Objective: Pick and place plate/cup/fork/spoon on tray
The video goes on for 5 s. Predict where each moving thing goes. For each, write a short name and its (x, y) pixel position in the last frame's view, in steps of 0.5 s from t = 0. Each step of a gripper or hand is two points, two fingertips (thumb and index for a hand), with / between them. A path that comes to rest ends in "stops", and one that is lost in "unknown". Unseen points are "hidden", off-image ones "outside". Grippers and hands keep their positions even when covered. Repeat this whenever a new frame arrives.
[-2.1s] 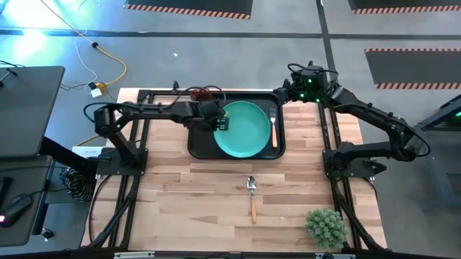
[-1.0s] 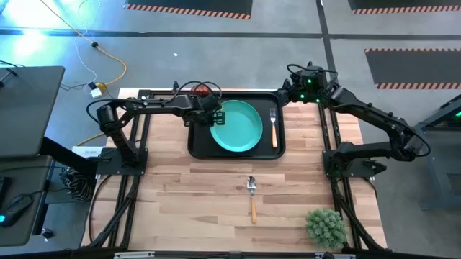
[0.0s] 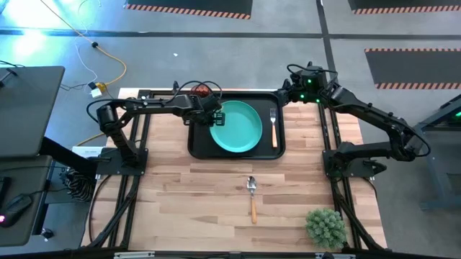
robot's left gripper: (210, 124)/(211, 124) (210, 124)/(211, 124) (209, 125)/(212, 126) (211, 125)/(214, 125) (213, 117)/(216, 118) (202, 110)/(204, 113) (199, 108)/(201, 111) (197, 111)/(199, 113) (195, 113)/(196, 116) stops
robot's right gripper: (274, 92)/(277, 91) (274, 92)/(277, 91) (274, 92)/(277, 91) (272, 96)/(274, 95) (266, 102)/(268, 102) (260, 118)/(261, 118) (261, 126)/(261, 125) (255, 148)/(259, 146) (252, 170)/(257, 170) (253, 190)/(258, 189) (250, 194)/(255, 193)

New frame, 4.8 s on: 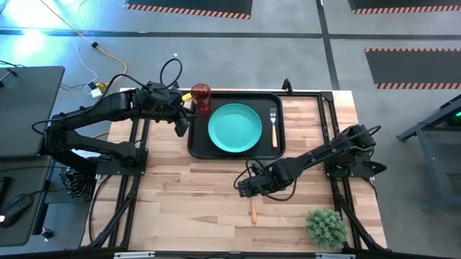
spoon with orange handle: (253, 199) (253, 199) (253, 199) (253, 199) (253, 199) (252, 199) (256, 179) (264, 151) (274, 109) (269, 119) (267, 124)
robot's right gripper: (252, 192)/(257, 191) (250, 195)/(255, 194) (249, 197)/(254, 196) (250, 198)/(254, 198) (252, 198)/(253, 198) (249, 195)/(249, 195) (246, 178)/(246, 178) (258, 141)/(258, 141) (274, 104)/(274, 104) (267, 116)/(267, 116) (266, 121)/(266, 121)

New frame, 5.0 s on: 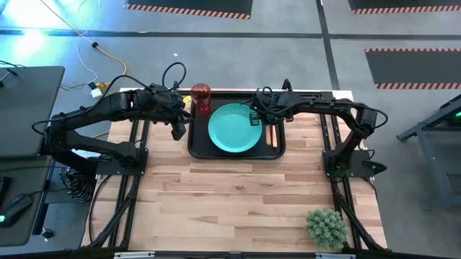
robot's left gripper: (191, 115)/(193, 118) (192, 115)/(193, 118) (192, 114)/(193, 117) (192, 113)/(193, 117) (192, 113)/(193, 117) (192, 113)/(193, 117) (192, 114)/(193, 117) (192, 114)/(193, 117) (192, 114)/(193, 117) (188, 119)/(189, 122) (178, 127)/(178, 131)
robot's right gripper: (266, 121)/(266, 121) (265, 124)/(265, 124) (264, 127)/(264, 127) (265, 127)/(265, 127) (264, 126)/(266, 126) (264, 126)/(266, 126) (265, 126)/(268, 126) (264, 126)/(267, 126) (266, 122)/(269, 122) (257, 114)/(260, 114) (235, 97)/(238, 95)

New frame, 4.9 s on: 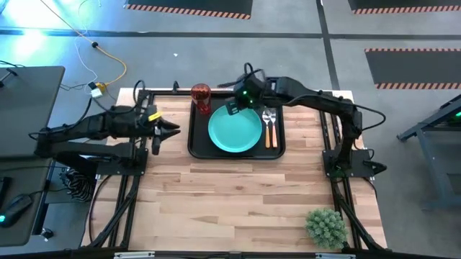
robot's left gripper: (180, 126)/(181, 130) (173, 130)/(173, 134) (179, 138)/(179, 142) (182, 142)/(182, 145) stops
robot's right gripper: (238, 100)/(240, 99) (230, 91)/(233, 89) (228, 95)/(231, 93) (253, 85)/(256, 82) (301, 93)/(303, 92) (294, 123)/(295, 121) (292, 140)/(292, 138) (296, 145)/(295, 142) (290, 152)/(289, 150) stops

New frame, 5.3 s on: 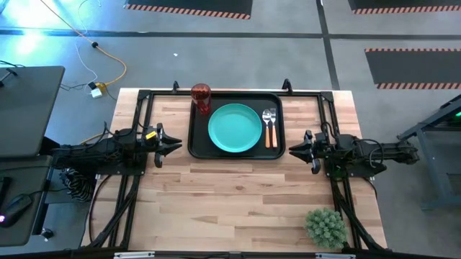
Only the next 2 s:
human hand: outside outside (0, 222)/(13, 216) (1, 211)/(14, 202) (1, 212)/(14, 204)

